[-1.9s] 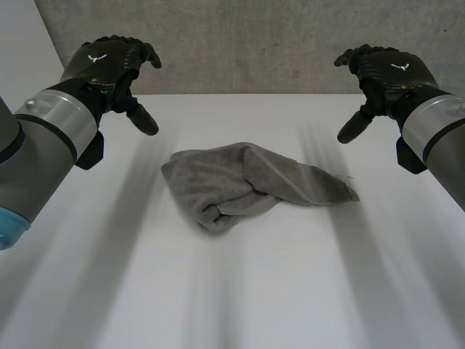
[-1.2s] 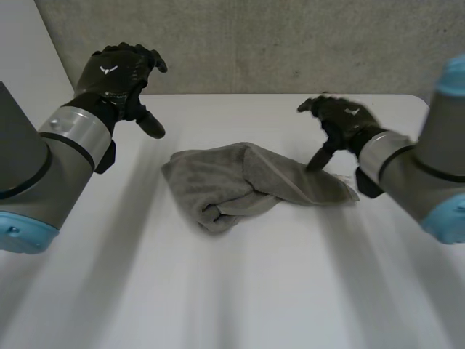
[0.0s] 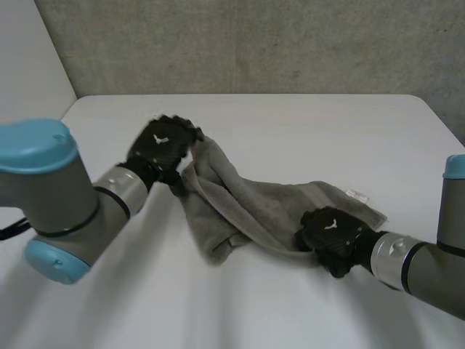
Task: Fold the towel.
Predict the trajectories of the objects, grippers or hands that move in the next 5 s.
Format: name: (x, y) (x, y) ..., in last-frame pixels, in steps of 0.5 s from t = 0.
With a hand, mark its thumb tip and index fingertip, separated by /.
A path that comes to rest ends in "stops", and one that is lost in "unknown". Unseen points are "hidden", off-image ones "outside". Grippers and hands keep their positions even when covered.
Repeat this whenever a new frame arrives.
gray towel: (262, 208) (260, 208) (254, 200) (257, 121) (234, 125) (242, 169) (246, 186) (246, 186) (251, 187) (259, 193) (259, 193)
left hand: (181, 193)/(201, 138) (198, 206)/(210, 183) (169, 157)/(177, 148) (151, 76)/(159, 63) (131, 141)/(139, 128) (128, 185)/(135, 174) (129, 206)/(137, 194) stops
right hand: (320, 257)/(301, 244) (323, 236)/(306, 220) (340, 212)/(320, 191) (338, 67)/(323, 51) (320, 157)/(303, 138) (335, 219)/(306, 189) (321, 237)/(281, 203) (311, 233)/(274, 210) (317, 230)/(292, 215) (342, 251)/(308, 226) (320, 251)/(278, 225)

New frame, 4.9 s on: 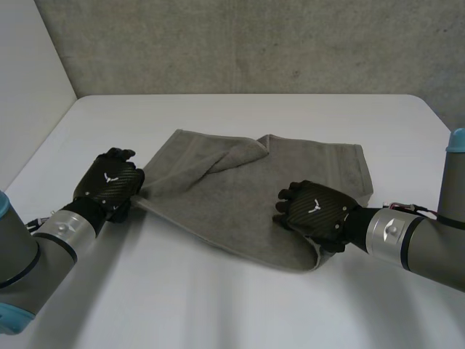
gray towel: (259, 193) (259, 193) (256, 188) (251, 170) (250, 79) (249, 56) (246, 108) (243, 160) (242, 188) (243, 213) (241, 212)
left hand: (129, 204)/(137, 193) (129, 204)/(137, 193) (129, 207)/(137, 196) (134, 160)/(142, 148) (92, 51)/(102, 46) (74, 42)/(84, 39) (95, 112)/(102, 105) (116, 182)/(121, 170) (57, 153)/(66, 139) (105, 180)/(113, 167) (101, 182)/(111, 152)
right hand: (322, 249)/(275, 220) (315, 260)/(290, 245) (352, 241)/(332, 225) (366, 175)/(351, 160) (374, 68)/(363, 51) (379, 60)/(369, 42) (377, 121)/(366, 106) (375, 182)/(363, 169) (420, 163)/(404, 149) (371, 178)/(356, 165) (371, 176)/(351, 144)

